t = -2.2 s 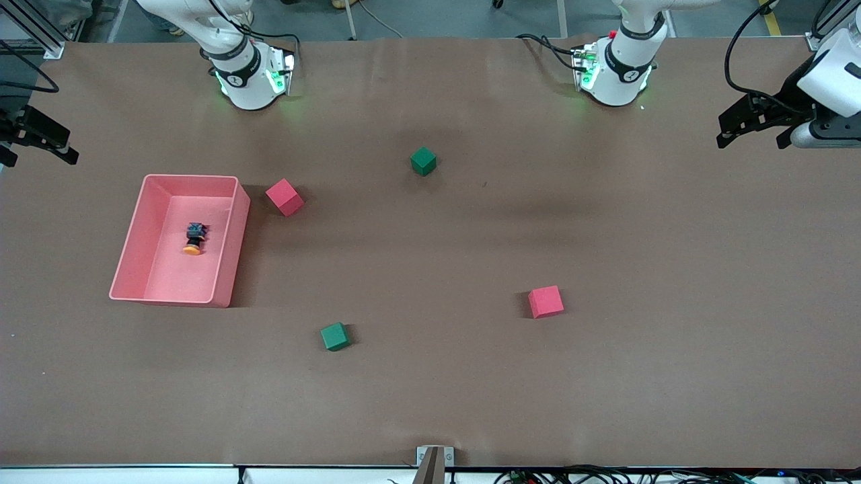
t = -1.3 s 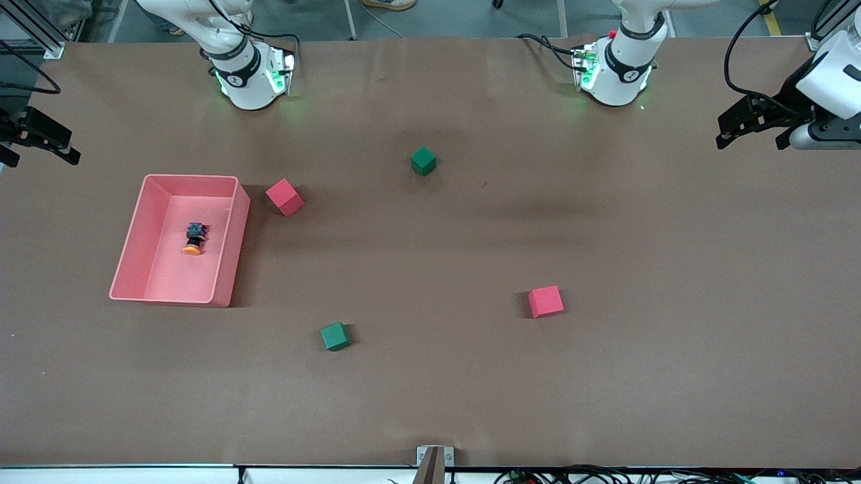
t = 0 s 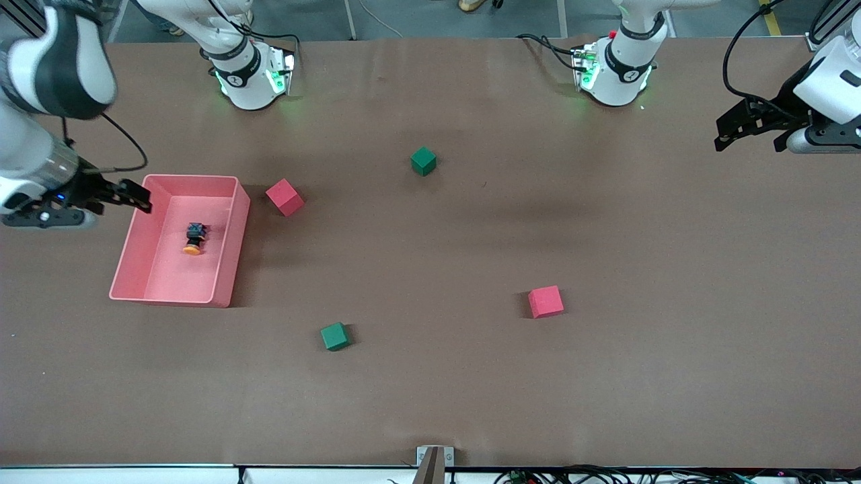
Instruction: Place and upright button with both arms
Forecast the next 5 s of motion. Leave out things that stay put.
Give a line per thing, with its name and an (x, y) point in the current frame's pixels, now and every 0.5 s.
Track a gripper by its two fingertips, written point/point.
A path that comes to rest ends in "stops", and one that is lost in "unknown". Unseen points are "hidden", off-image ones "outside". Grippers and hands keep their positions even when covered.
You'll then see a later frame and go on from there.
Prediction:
orange-capped push button: (195, 238) (195, 238) (195, 238) (195, 238) (195, 238) (195, 238) (195, 238) (177, 238) (170, 236) hidden hidden
robot's right gripper: (100, 208)/(145, 207) (145, 238)/(182, 239) (167, 252)/(201, 253) (170, 253)/(203, 254) (173, 251)/(205, 252) (185, 254)/(204, 254) (187, 254)/(202, 254) (175, 253)/(191, 253) (160, 250)/(178, 248) (258, 250)/(277, 250) (359, 256)/(377, 255)

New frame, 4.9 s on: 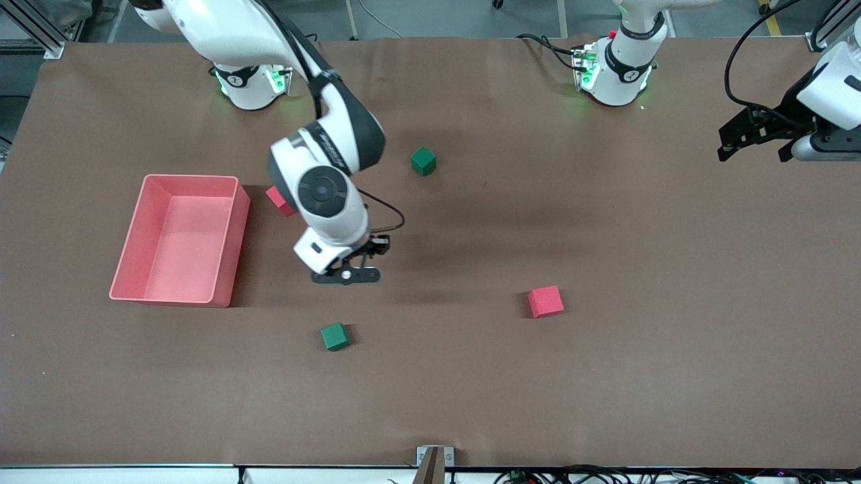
robot's left gripper: (721, 158)/(777, 158) (710, 176)/(764, 177) (692, 184)/(744, 185) (654, 198)/(704, 201) (614, 215)/(661, 217) (543, 232)/(586, 232) (475, 243)/(515, 240) (432, 256)/(470, 249) (404, 260)/(441, 255) (383, 259)/(419, 257) (378, 251)/(413, 250)
robot's right gripper: (350, 254)/(368, 253) (384, 261)/(401, 260) (395, 265)/(410, 263) (387, 273)/(418, 270) (346, 275)/(387, 275) (230, 250)/(280, 254) (71, 217)/(127, 218) (29, 183)/(84, 185) (37, 170)/(91, 170) stops

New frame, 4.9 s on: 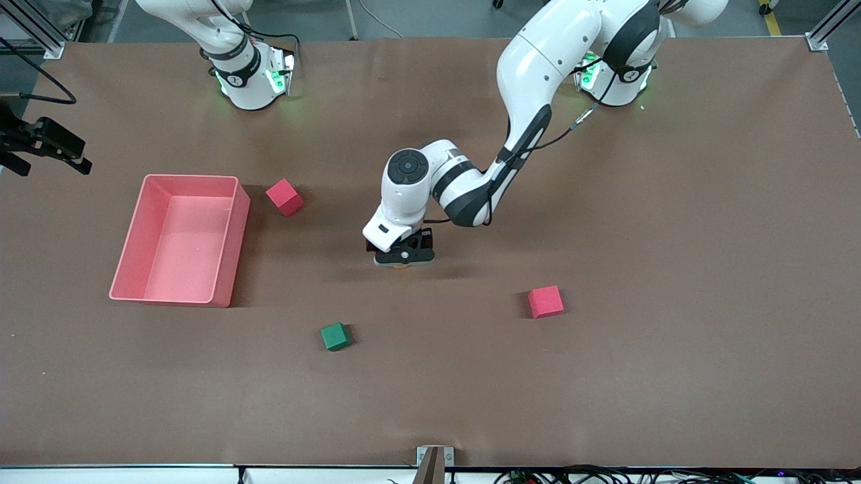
orange-capped push button: (400, 251) (400, 251) hidden hidden hidden hidden hidden hidden hidden (631, 218) (655, 229)
robot's left gripper: (378, 254)/(414, 252) (381, 251)/(414, 250) (388, 254)/(420, 253) (392, 257)/(420, 255) (400, 258)/(413, 257) (405, 259)/(417, 257) (424, 255)/(437, 252) (465, 241)/(478, 236) (543, 242)/(557, 235) (624, 230)/(639, 222) (650, 240)/(663, 232)
robot's right gripper: (30, 171)/(87, 170) (32, 171)/(88, 169) (34, 172)/(91, 168) (36, 172)/(93, 168) (36, 173)/(93, 167) (29, 172)/(86, 167) (28, 175)/(84, 171) (44, 183)/(100, 177) stops

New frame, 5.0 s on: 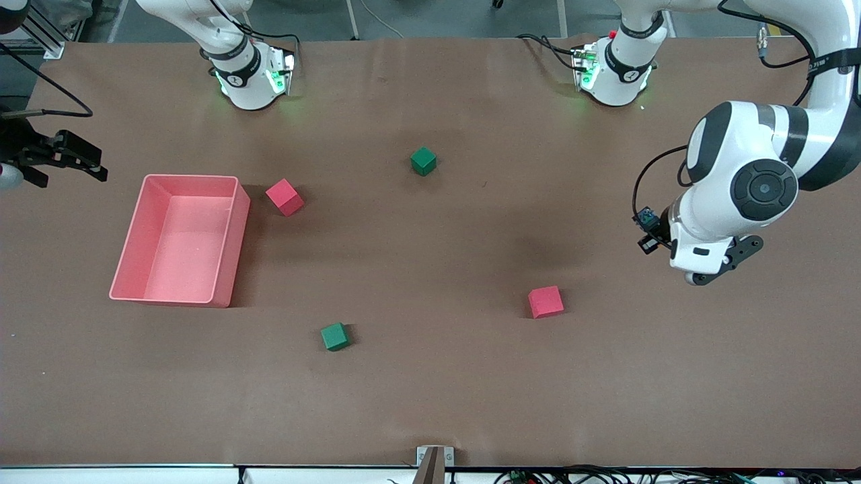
orange-capped push button: (655, 229) (680, 234) (691, 237) hidden hidden (771, 257) (762, 258) (760, 261) (760, 261) (756, 258) (755, 255)
robot's left gripper: (650, 240)/(663, 231) (677, 244)/(689, 234) (708, 249)/(718, 238) (735, 261)/(741, 247) (760, 271)/(762, 257) (786, 261)/(786, 248) (776, 265)/(776, 252) (774, 267)/(773, 255) (773, 267)/(772, 255) (774, 273)/(772, 252) (771, 278)/(768, 243)

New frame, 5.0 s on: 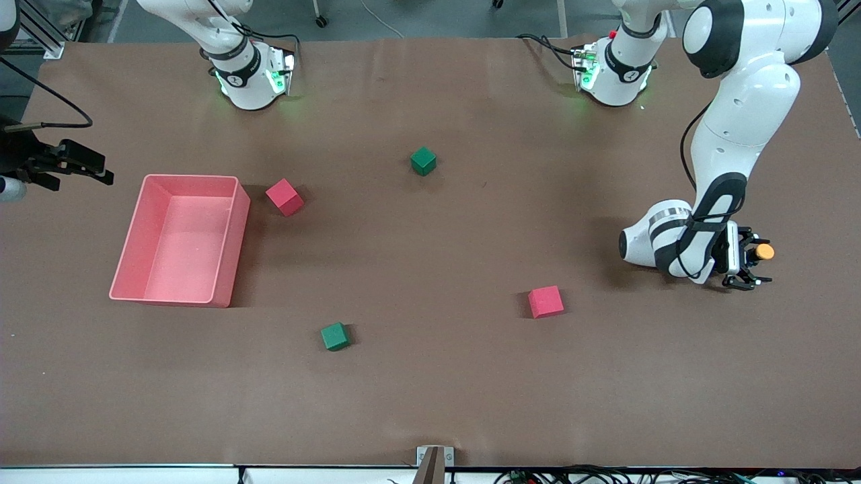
robot's left gripper: (771, 278)/(768, 243) (767, 273)/(767, 238) (774, 273)/(774, 237) (781, 271)/(781, 235) (792, 275)/(795, 237) (784, 294)/(796, 255) (757, 303)/(780, 266) (724, 295)/(758, 263) (702, 286)/(740, 259) (699, 263)/(742, 242) (701, 224)/(752, 219)
robot's right gripper: (60, 185)/(110, 180) (61, 184)/(111, 179) (63, 183)/(112, 177) (70, 187)/(119, 181) (73, 190)/(122, 183) (74, 190)/(123, 184) (74, 194)/(122, 187) (67, 194)/(116, 188) (48, 194)/(101, 189) (36, 193)/(91, 189) (33, 190)/(88, 185)

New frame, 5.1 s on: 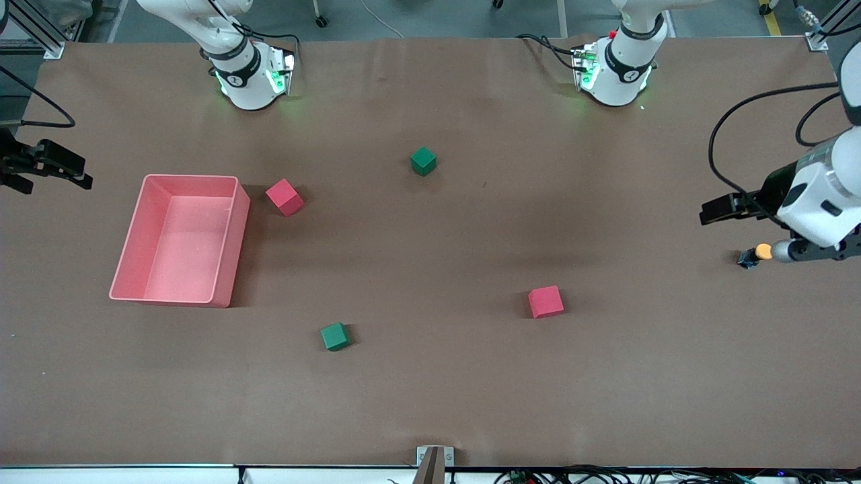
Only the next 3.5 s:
robot's left gripper: (704, 219)/(755, 214) (721, 198)/(774, 194) (718, 179)/(774, 178) (726, 171)/(783, 169) (738, 146)/(797, 146) (728, 135)/(786, 136) stops
robot's right gripper: (33, 188)/(88, 184) (34, 182)/(89, 178) (34, 181)/(89, 177) (34, 180)/(89, 175) (33, 176)/(88, 171) (19, 175)/(76, 169) (6, 172)/(66, 167) (5, 172)/(65, 167)

